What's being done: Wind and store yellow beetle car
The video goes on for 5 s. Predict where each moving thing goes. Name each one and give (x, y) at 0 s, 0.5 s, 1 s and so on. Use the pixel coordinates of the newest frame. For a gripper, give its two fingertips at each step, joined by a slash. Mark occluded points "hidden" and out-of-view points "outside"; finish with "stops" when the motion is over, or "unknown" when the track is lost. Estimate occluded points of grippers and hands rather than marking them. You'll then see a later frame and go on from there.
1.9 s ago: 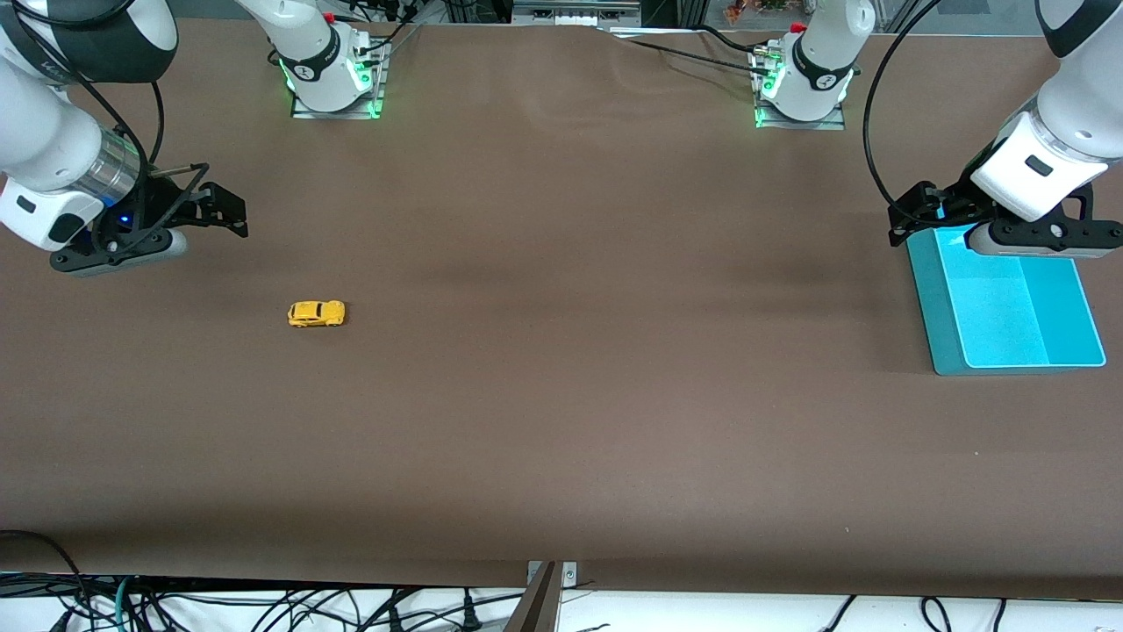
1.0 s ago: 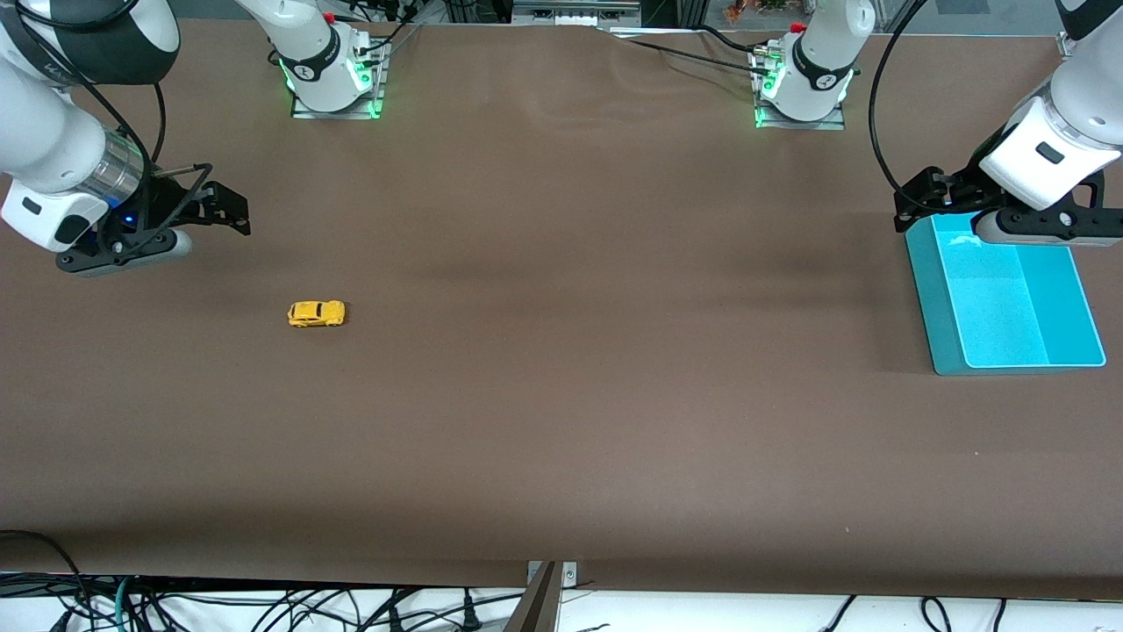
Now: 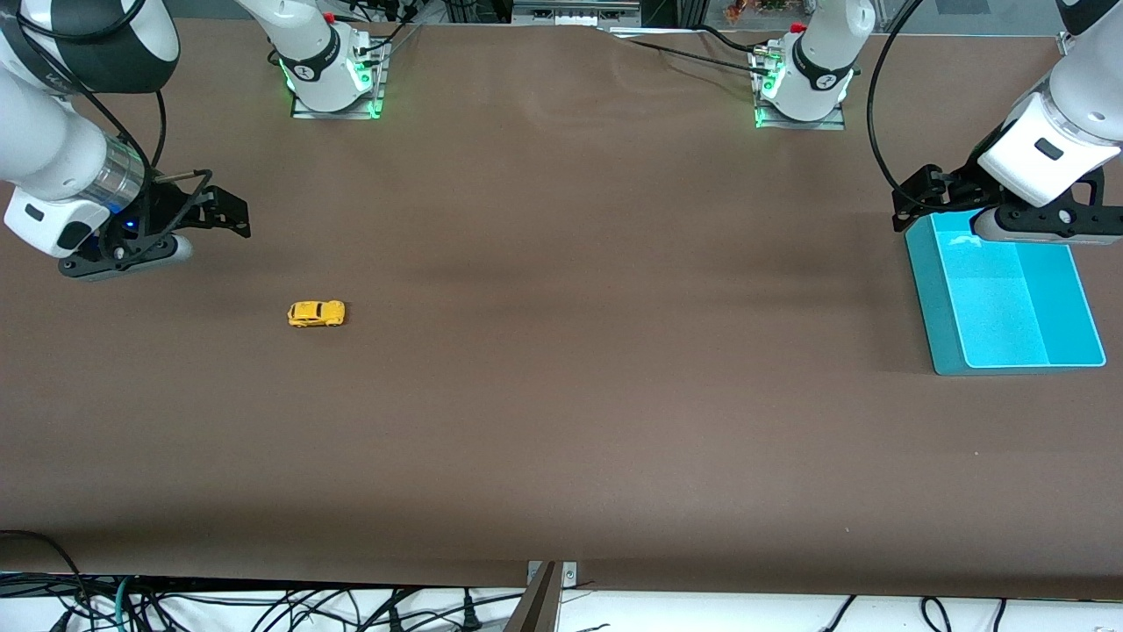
robot's right gripper: (184, 246)/(245, 232) (185, 247)/(246, 233) (185, 246)/(246, 232) (185, 246)/(246, 232) (182, 245)/(244, 231) (179, 241)/(241, 227) (212, 258)/(262, 225) (269, 310)/(291, 264) (297, 332)/(308, 288) (301, 335)/(309, 298) (307, 328)/(311, 307)

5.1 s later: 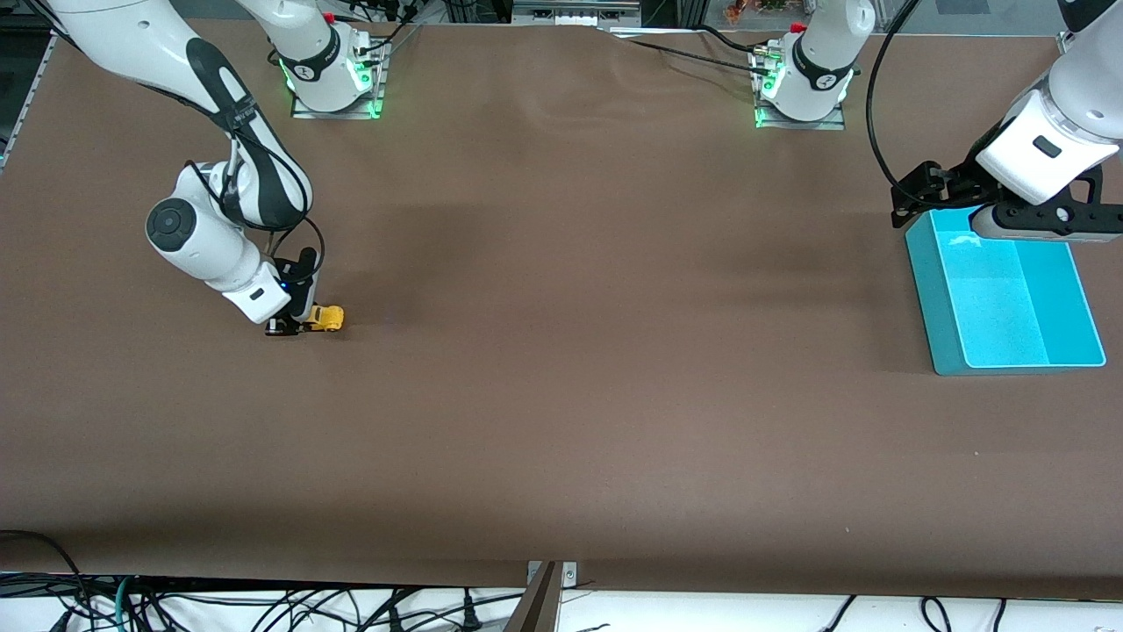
yellow beetle toy car: (316, 318) (333, 318) (333, 316) (324, 316) (305, 319) (271, 321) (235, 320) (240, 318) (361, 326) (558, 341) (755, 352)
robot's left gripper: (898, 216)/(968, 219) (898, 216)/(968, 219) (898, 215)/(968, 218) (898, 215)/(968, 218) (898, 215)/(967, 218) (898, 214)/(967, 217) (897, 214)/(967, 217) (897, 214)/(966, 217) (897, 213)/(966, 217) (883, 211)/(953, 215) (863, 220)/(927, 227)
robot's right gripper: (307, 327)/(311, 307) (325, 325)/(328, 306) (326, 325)/(329, 305) (320, 325)/(322, 306) (298, 328)/(300, 308) (260, 330)/(264, 311) (222, 329)/(226, 310) (229, 330)/(232, 303) (233, 360)/(235, 311) (193, 338)/(215, 283) (163, 257)/(223, 218)

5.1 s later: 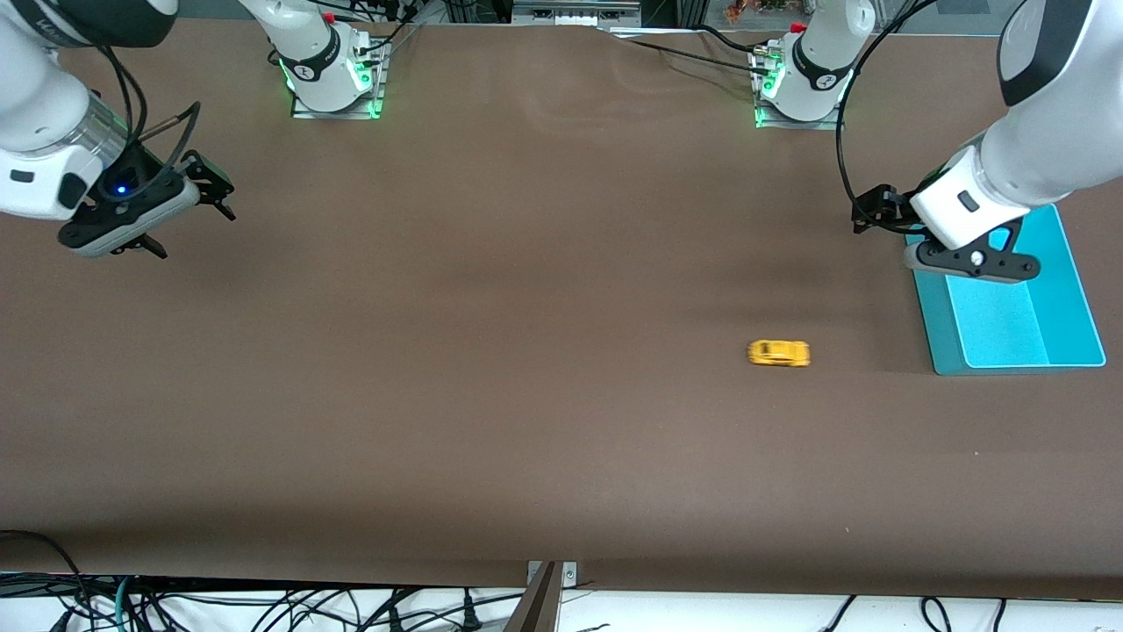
yellow beetle toy car: (779, 353) (885, 358) (905, 360) (905, 360) (905, 360) (904, 364) (899, 364) (932, 334) (983, 303) (990, 294) (970, 288)
robot's left gripper: (861, 221)/(925, 230) (857, 237)/(910, 269) (891, 283)/(923, 330) (903, 330)/(913, 377) (904, 331)/(911, 376) (907, 341)/(911, 377) (899, 350)/(900, 373) (923, 307)/(923, 333) (1015, 281)/(1014, 305) (998, 276)/(994, 303) (1014, 267)/(1008, 316)

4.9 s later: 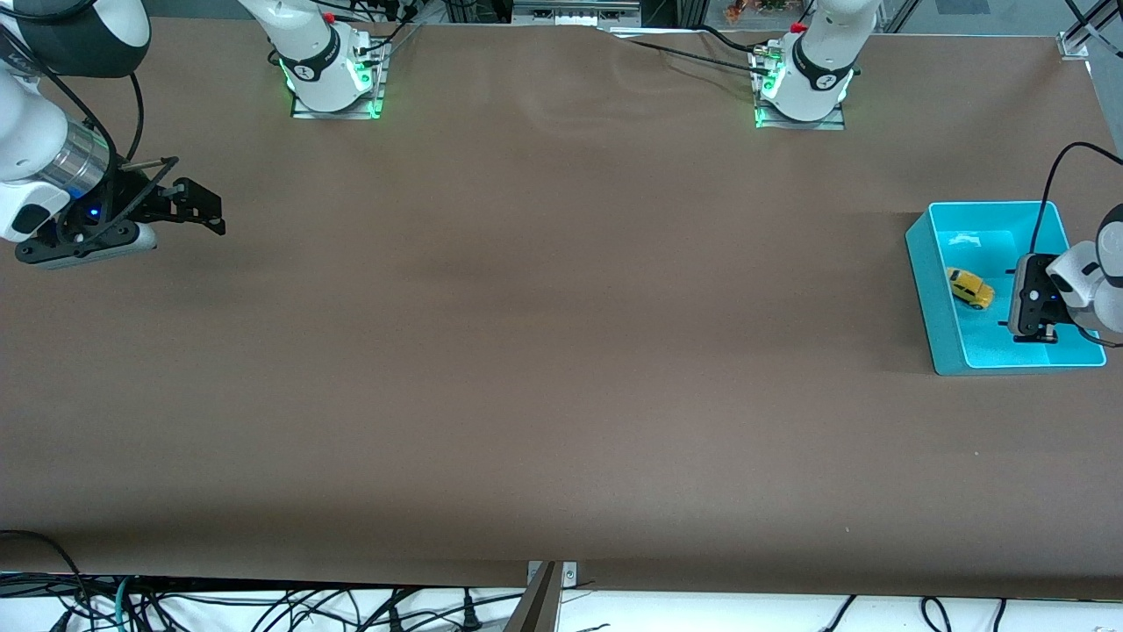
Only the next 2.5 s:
robot's left gripper: (1009, 270)/(1003, 315) (1002, 239)/(1003, 294) (933, 218)/(951, 275) (868, 203)/(916, 250) (897, 230)/(961, 259) (912, 230)/(979, 238)

